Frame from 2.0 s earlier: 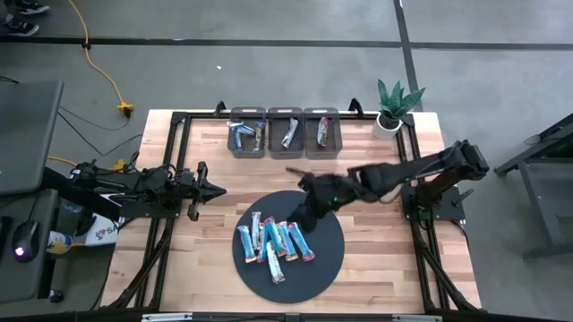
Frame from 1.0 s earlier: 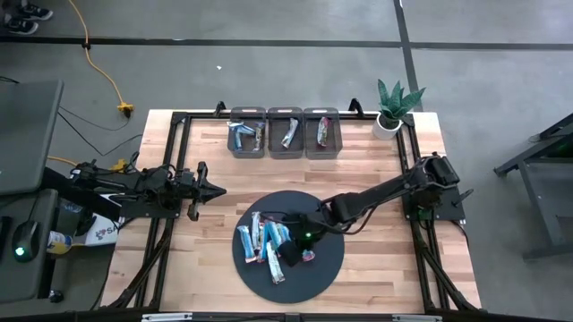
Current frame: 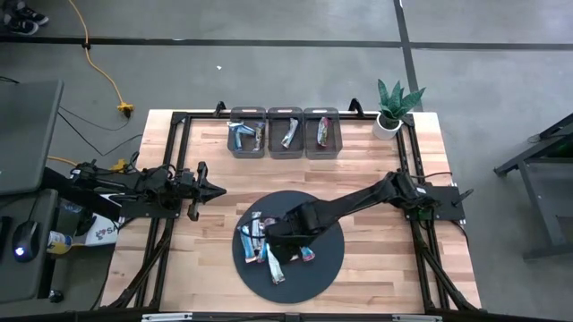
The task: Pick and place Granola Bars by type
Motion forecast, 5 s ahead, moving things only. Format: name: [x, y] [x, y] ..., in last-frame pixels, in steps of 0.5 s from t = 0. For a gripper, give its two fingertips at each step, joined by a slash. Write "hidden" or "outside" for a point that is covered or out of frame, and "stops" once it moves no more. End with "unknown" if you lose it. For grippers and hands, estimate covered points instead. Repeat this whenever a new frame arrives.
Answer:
blue granola bar with red ends: [301, 241] [301, 241] [301, 241] [301, 241] [301, 241] [301, 241] [301, 238] [297, 225] [293, 213] [289, 188] [293, 165]
right gripper: [291, 237]/[305, 231] [293, 243]/[308, 237] [294, 245]/[309, 239] [294, 245]/[309, 239] [295, 245]/[308, 239] [297, 244]/[306, 240] [297, 241]/[305, 236] [294, 229]/[302, 224] [290, 216]/[298, 212] [287, 193]/[295, 189] [291, 170]/[300, 166]

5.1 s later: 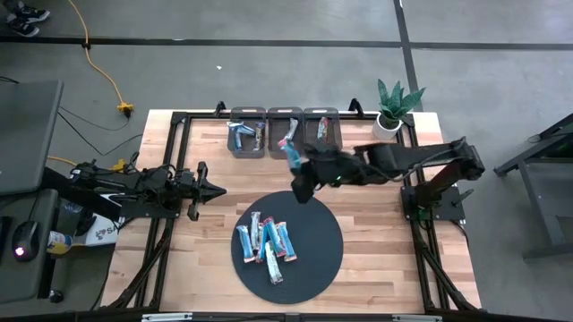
blue granola bar with red ends: [295, 160] [312, 115] [331, 85] [323, 94] [318, 112] [316, 122] [320, 132] [319, 137] [315, 140] stops
right gripper: [293, 165]/[301, 162] [310, 123]/[318, 119] [329, 92]/[337, 89] [321, 99]/[329, 97] [315, 115]/[323, 112] [313, 125]/[321, 121] [317, 134]/[325, 131] [317, 132]/[326, 128] [317, 126]/[327, 122] [314, 125]/[324, 122] [302, 142]/[309, 143]

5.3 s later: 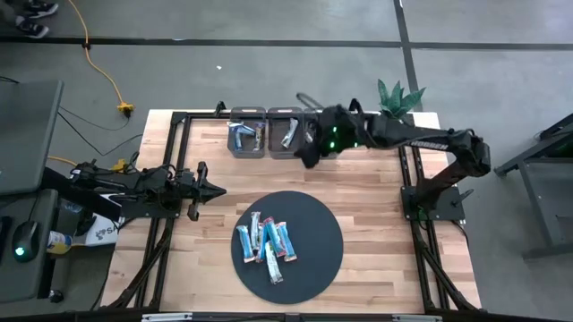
right gripper: [295, 152]/[300, 157] [284, 183]/[291, 185] [273, 215]/[282, 213] [268, 227]/[279, 224] [267, 226]/[279, 222] stops

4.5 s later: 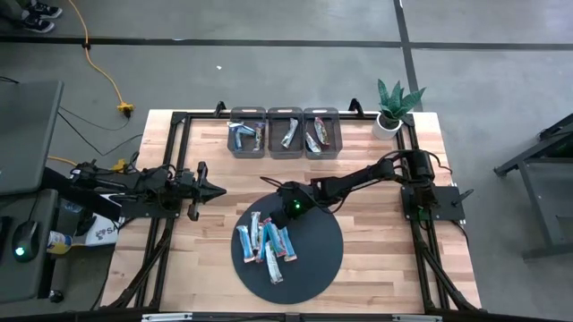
blue granola bar with red ends: [275, 236] [275, 236] [275, 237] [274, 239] [273, 240] [272, 239] [267, 231] [262, 206] [263, 174] [266, 165] [276, 160]
right gripper: [266, 224]/[277, 219] [265, 224]/[276, 219] [263, 228]/[274, 224] [263, 230]/[273, 225] [263, 231]/[271, 226] [262, 230]/[268, 225] [257, 222]/[263, 218] [254, 194]/[258, 191] [257, 161]/[259, 158] [261, 153]/[262, 150] [272, 147]/[272, 143]

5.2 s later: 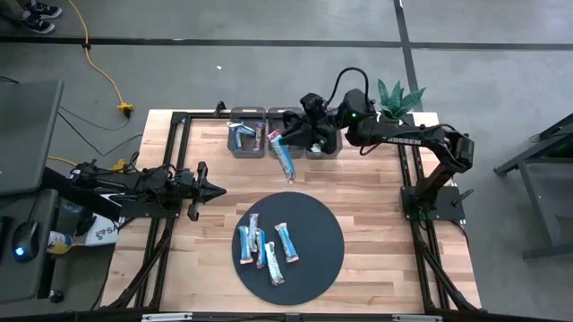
blue granola bar with red ends: [282, 157] [287, 132] [303, 120] [327, 124] [321, 131] [318, 135] [318, 135] [318, 135] hidden [318, 135] [318, 135]
right gripper: [278, 143]/[278, 139] [283, 119]/[283, 115] [297, 109]/[300, 106] [322, 117]/[328, 114] [316, 123]/[322, 121] [313, 125]/[326, 120] [310, 111]/[321, 106] [294, 109]/[298, 104] [274, 156]/[275, 148] [256, 189]/[258, 179] [244, 218]/[248, 208]

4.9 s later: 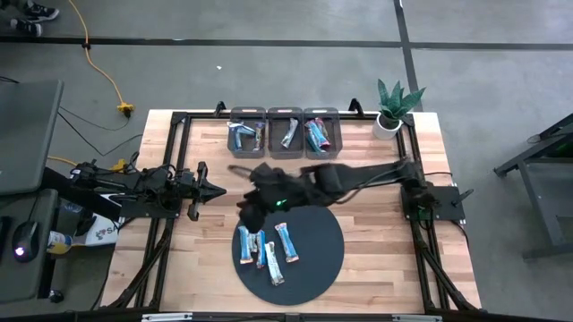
round dark mat: [288, 248] [288, 248] [288, 248] [288, 248] [288, 248] [288, 249] [287, 252] [289, 251] [295, 244] [296, 238] [295, 238]
blue granola bar with tan ends: [286, 242] [286, 242] [286, 242] [286, 242] [286, 242] [286, 244] [286, 246] [289, 244] [295, 236] [295, 230] [294, 230]
silver granola bar: [274, 263] [274, 263] [274, 263] [274, 263] [274, 263] [272, 265] [271, 266] [274, 265] [280, 260] [282, 255] [282, 255]
right gripper: [239, 216]/[241, 204] [266, 229]/[278, 223] [273, 232]/[286, 226] [276, 235]/[290, 228] [277, 236]/[291, 230] [278, 238]/[290, 232] [279, 239]/[290, 235] [284, 236]/[292, 233] [289, 229]/[297, 226] [289, 224]/[297, 221] [288, 223]/[296, 220]

